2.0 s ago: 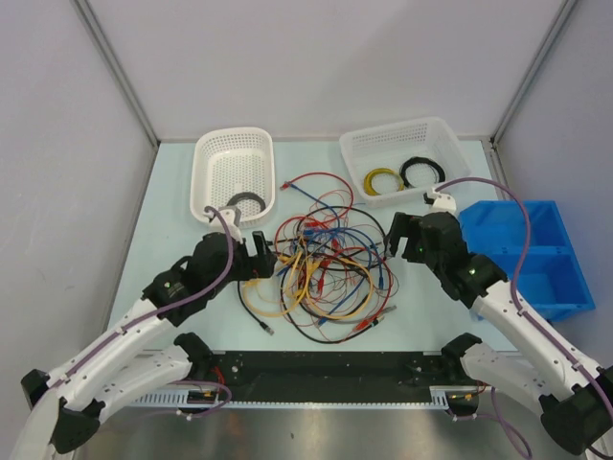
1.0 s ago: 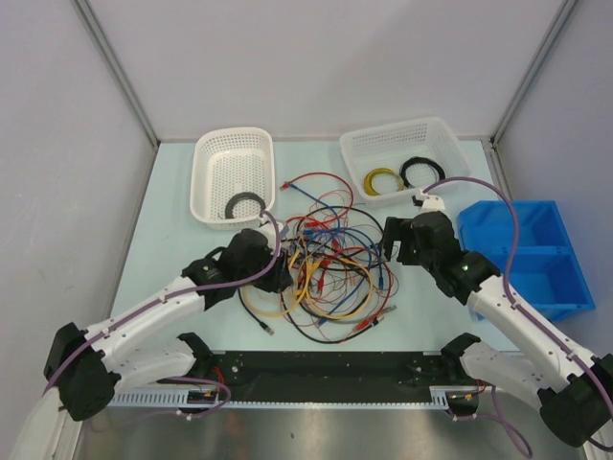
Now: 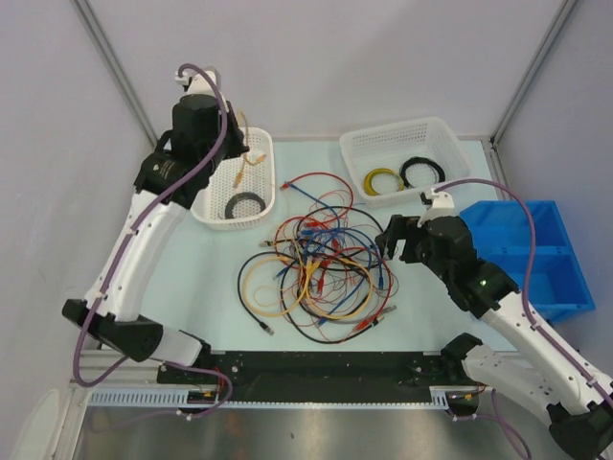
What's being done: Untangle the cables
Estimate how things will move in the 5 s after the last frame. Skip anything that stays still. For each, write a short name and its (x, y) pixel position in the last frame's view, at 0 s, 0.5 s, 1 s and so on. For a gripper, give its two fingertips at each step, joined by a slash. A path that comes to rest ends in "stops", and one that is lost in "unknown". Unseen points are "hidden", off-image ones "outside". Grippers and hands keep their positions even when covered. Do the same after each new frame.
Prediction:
yellow ethernet cable: (248, 151) (305, 160) (273, 158) (241, 173) stops
thin yellow wire: (312, 244) (312, 244) (312, 244) (312, 244) (312, 244) (312, 244) (312, 244) (312, 244) (312, 244) (312, 244) (315, 222)
robot's left gripper: (242, 133)/(242, 133) (320, 169)/(320, 169) (257, 134)/(257, 134) (237, 150)/(237, 150) (232, 155)/(261, 144) (239, 217)/(271, 212) (225, 240)/(255, 231) (235, 235)/(263, 227) (281, 272)/(305, 271) (301, 284)/(308, 284) (311, 232)/(311, 232)
robot's right gripper: (378, 238)/(408, 236) (364, 238)/(394, 236) (350, 239)/(378, 235) (361, 235)/(389, 233) (358, 239)/(386, 237) (358, 242)/(386, 239) (351, 248)/(380, 245) (354, 248)/(383, 246) (349, 253)/(378, 250) (350, 253)/(380, 250) (355, 247)/(385, 245)

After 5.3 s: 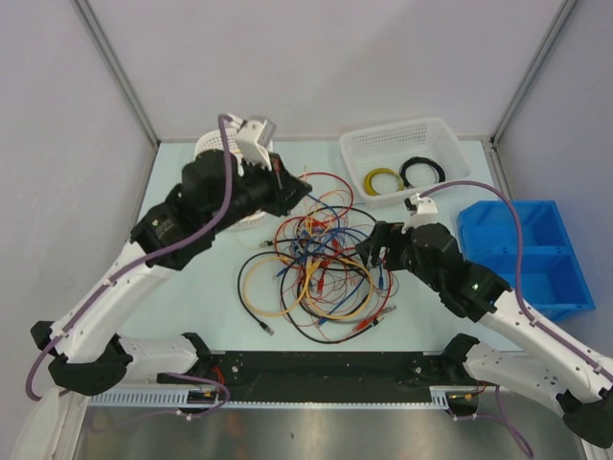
thin yellow wire: (317, 207) (268, 163) (243, 170) (245, 174) stops
thin yellow wire: (265, 264) (265, 264) (265, 264) (265, 264) (265, 264) (265, 264) (271, 245) (263, 207) (237, 141) (221, 97) (233, 126)
robot's left gripper: (310, 186)/(310, 186) (278, 117)/(278, 117) (234, 133)/(234, 133) (224, 152)/(252, 140) (276, 214)/(305, 214) (261, 271)/(286, 270) (271, 267)/(271, 267) (253, 179)/(253, 179) (220, 124)/(220, 124) (185, 49)/(185, 49) (214, 96)/(214, 96)
robot's right gripper: (357, 246)/(387, 243) (360, 243)/(389, 241) (366, 240)/(396, 238) (371, 237)/(402, 237) (369, 240)/(399, 240) (364, 248)/(394, 248) (365, 249)/(396, 249) (363, 252)/(393, 252) (369, 248)/(400, 247) stops

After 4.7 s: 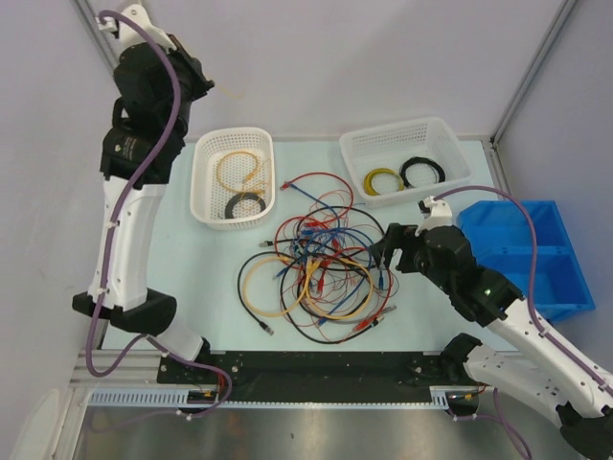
thin yellow wire: (218, 88) (239, 143) (249, 173) (251, 183) stops
black ethernet cable: (318, 295) (318, 295) (318, 295) (318, 295) (318, 295) (318, 295) (318, 295) (318, 295) (318, 295) (318, 295) (320, 269)
yellow ethernet cable: (280, 287) (280, 287) (280, 287) (280, 287) (280, 287) (280, 287) (280, 287) (280, 287) (280, 287) (280, 287) (288, 257)
robot's left gripper: (196, 60)/(196, 60) (214, 96)/(214, 96) (230, 130)/(230, 130) (214, 159)/(246, 148) (285, 254)/(302, 257) (293, 292)/(308, 296) (297, 295)/(301, 296) (300, 255)/(315, 262) (299, 290)/(307, 293) (304, 291)/(304, 291) (319, 246)/(319, 246)
robot's right gripper: (372, 247)/(402, 246) (371, 248)/(402, 246) (371, 248)/(401, 247) (370, 249)/(400, 248) (371, 248)/(401, 247) (363, 253)/(393, 253) stops

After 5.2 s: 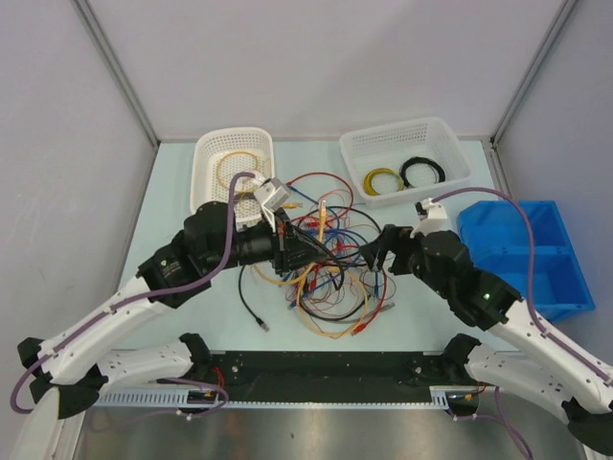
black ethernet cable: (321, 261) (328, 263) (337, 250) (383, 198) (411, 119) (439, 79) (427, 85) (437, 87) (409, 138) (396, 151) (385, 151)
yellow ethernet cable: (290, 247) (303, 252) (303, 257) (294, 283) (268, 294) (269, 303) stops
robot's left gripper: (326, 252)/(326, 252) (334, 255)/(334, 255) (331, 254)/(331, 254) (319, 288)/(319, 288) (292, 287)/(292, 287) (277, 278)/(306, 281) (280, 270)/(309, 273) (279, 275)/(307, 279) (279, 281)/(307, 285) (277, 281)/(306, 284) (279, 274)/(308, 277)
robot's right gripper: (361, 248)/(390, 246) (340, 262)/(356, 249) (351, 254)/(351, 254) (403, 184)/(403, 184) (427, 101)/(427, 101) (442, 61)/(442, 61) (424, 72)/(424, 72) (448, 51)/(448, 51) (409, 115)/(409, 115) (393, 128)/(413, 142) (368, 155)/(388, 161)

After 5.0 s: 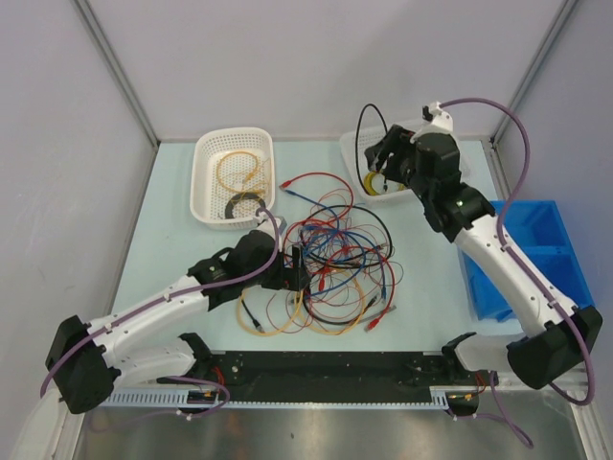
black ethernet cable: (385, 151) (385, 151) (385, 151) (385, 151) (393, 156) (403, 162) (404, 163) (397, 157) stops
yellow ethernet cable: (269, 304) (269, 304) (269, 304) (269, 304) (269, 304) (269, 304) (269, 304) (269, 304) (269, 304) (268, 302) (266, 275)
robot's left gripper: (279, 274)/(308, 277) (276, 274)/(306, 277) (271, 274)/(301, 275) (268, 282)/(298, 282) (269, 283)/(299, 283) (270, 256)/(299, 255) (267, 264)/(296, 263) (265, 263)/(294, 262) (274, 264)/(302, 262) (288, 279)/(310, 279) (294, 243)/(294, 243)
robot's right gripper: (367, 151)/(389, 157) (334, 259)/(357, 254) (380, 191)/(398, 198) (348, 125)/(367, 132) (360, 144)/(363, 145) (417, 155)/(417, 155) (395, 172)/(409, 180) (385, 136)/(406, 146) (342, 233)/(363, 231) (347, 254)/(367, 251) (349, 254)/(369, 251)

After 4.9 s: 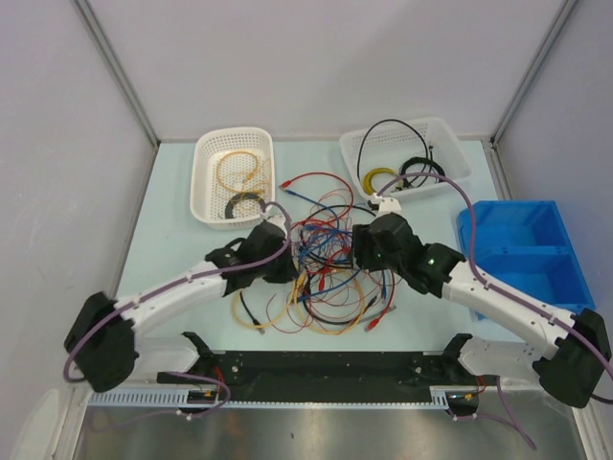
yellow ethernet cable: (265, 298) (269, 217) (258, 201) (247, 187) (243, 185) (242, 190) stops
yellow ethernet cable: (329, 303) (329, 303) (329, 303) (329, 303) (329, 303) (329, 303) (329, 303) (329, 301) (320, 270) (307, 238) (296, 239)
robot's left gripper: (296, 273)/(296, 273) (289, 187)/(289, 187) (281, 167)/(281, 167) (241, 134)/(241, 134) (222, 144)/(244, 130) (262, 167)/(291, 160) (285, 277)/(306, 278) (291, 297)/(308, 297) (300, 295)/(300, 295) (291, 215)/(291, 215) (281, 216)/(281, 216)
robot's right gripper: (349, 256)/(369, 253) (329, 255)/(347, 248) (319, 249)/(337, 239) (354, 240)/(374, 235) (367, 231)/(388, 228) (359, 240)/(379, 238) (361, 243)/(380, 242) (359, 253)/(378, 252) (360, 253)/(379, 252) (362, 249)/(381, 248) (319, 258)/(333, 249)

